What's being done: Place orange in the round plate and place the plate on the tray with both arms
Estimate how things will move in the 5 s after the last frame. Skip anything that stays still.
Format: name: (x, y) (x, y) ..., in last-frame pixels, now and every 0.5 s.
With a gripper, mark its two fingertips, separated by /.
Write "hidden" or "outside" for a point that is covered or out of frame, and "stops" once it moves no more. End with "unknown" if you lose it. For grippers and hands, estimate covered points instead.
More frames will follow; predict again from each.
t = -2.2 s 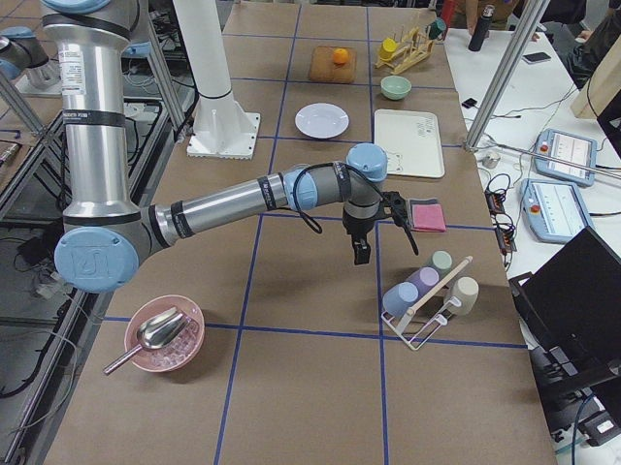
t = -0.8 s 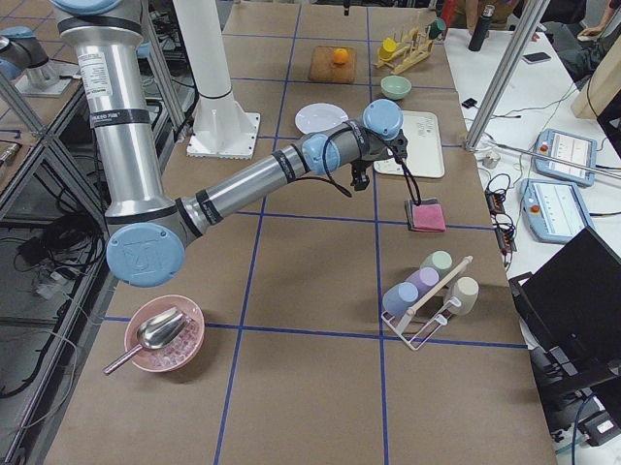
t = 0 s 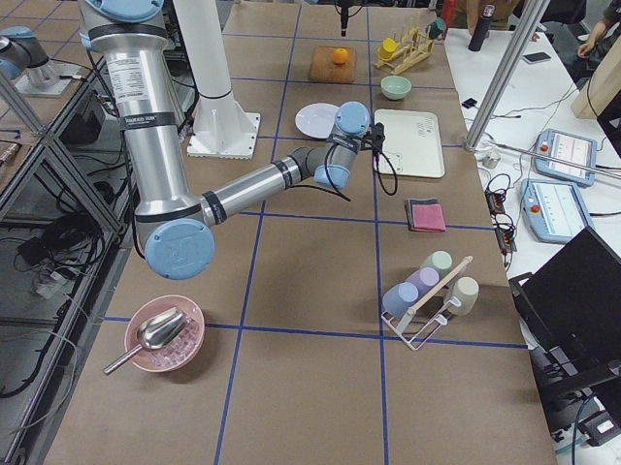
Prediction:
orange: (340, 56) (340, 56) (340, 56) (340, 56) (340, 56) (340, 58) (340, 64) (339, 75) (337, 87) (333, 100) (326, 113)
robot's left gripper: (343, 28)/(342, 36) (345, 35)/(345, 44) (344, 45)/(344, 54) (343, 46)/(344, 56) (341, 48)/(342, 58) (340, 54)/(341, 62) (343, 56)/(343, 63) (350, 66)/(353, 72) (343, 80)/(346, 87) (329, 97)/(332, 105) (322, 103)/(324, 112)
robot's right gripper: (343, 135)/(341, 162) (331, 120)/(327, 146) (326, 111)/(322, 135) (323, 106)/(319, 130) (322, 103)/(318, 127) (322, 104)/(319, 128) (326, 102)/(323, 127) (336, 97)/(333, 121) (334, 101)/(330, 124) (326, 110)/(322, 133) (323, 116)/(319, 138)

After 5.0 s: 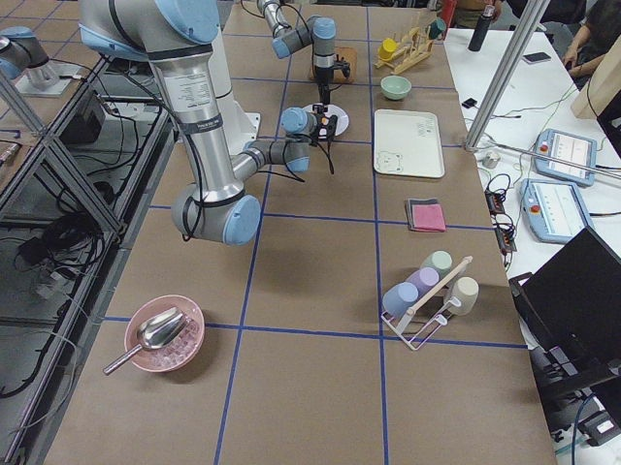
orange: (325, 114) (325, 115) (325, 116) (325, 116) (326, 115) (327, 113) (327, 111) (333, 106) (352, 98) (371, 90) (397, 105)
round white plate: (322, 120) (322, 120) (322, 120) (322, 120) (323, 118) (323, 116) (324, 114) (330, 110) (348, 100) (367, 92) (391, 107)
robot's left gripper: (322, 103)/(324, 112) (326, 91)/(328, 100) (330, 72)/(331, 82) (332, 68)/(333, 77) (332, 67)/(333, 76) (333, 65)/(334, 75) (336, 62)/(337, 71) (340, 49)/(340, 57) (344, 37)/(343, 45) (349, 29)/(345, 38) (351, 28)/(347, 37)
robot's right gripper: (322, 116)/(319, 138) (321, 119)/(317, 141) (319, 120)/(315, 142) (318, 120)/(315, 142) (319, 117)/(315, 138) (320, 118)/(316, 136) (321, 118)/(320, 123) (323, 114)/(323, 115) (332, 101)/(332, 102) (361, 100)/(360, 101) (383, 113)/(383, 114)

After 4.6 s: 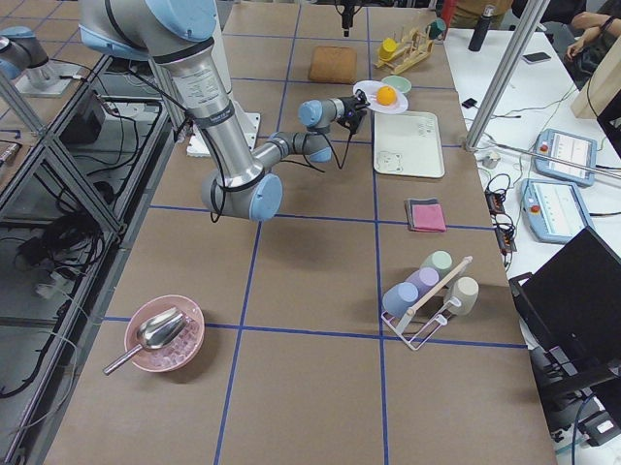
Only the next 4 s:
orange: (386, 95) (401, 109) (407, 121) (408, 132) stops
round white plate: (380, 97) (395, 110) (401, 123) (402, 135) stops
robot's left gripper: (350, 28)/(346, 37) (351, 29)/(347, 38) (351, 29)/(347, 38) (351, 29)/(347, 38) (351, 29)/(348, 38) (349, 27)/(344, 37) (350, 18)/(345, 27) (347, 8)/(343, 18) (342, 7)/(339, 16)
robot's right gripper: (369, 104)/(368, 105) (386, 115)/(385, 116) (388, 131)/(388, 132) (389, 133)/(384, 141) (379, 133)/(375, 153) (393, 145)/(395, 168) (384, 208)/(389, 234) (343, 275)/(347, 304) (331, 288)/(333, 318)

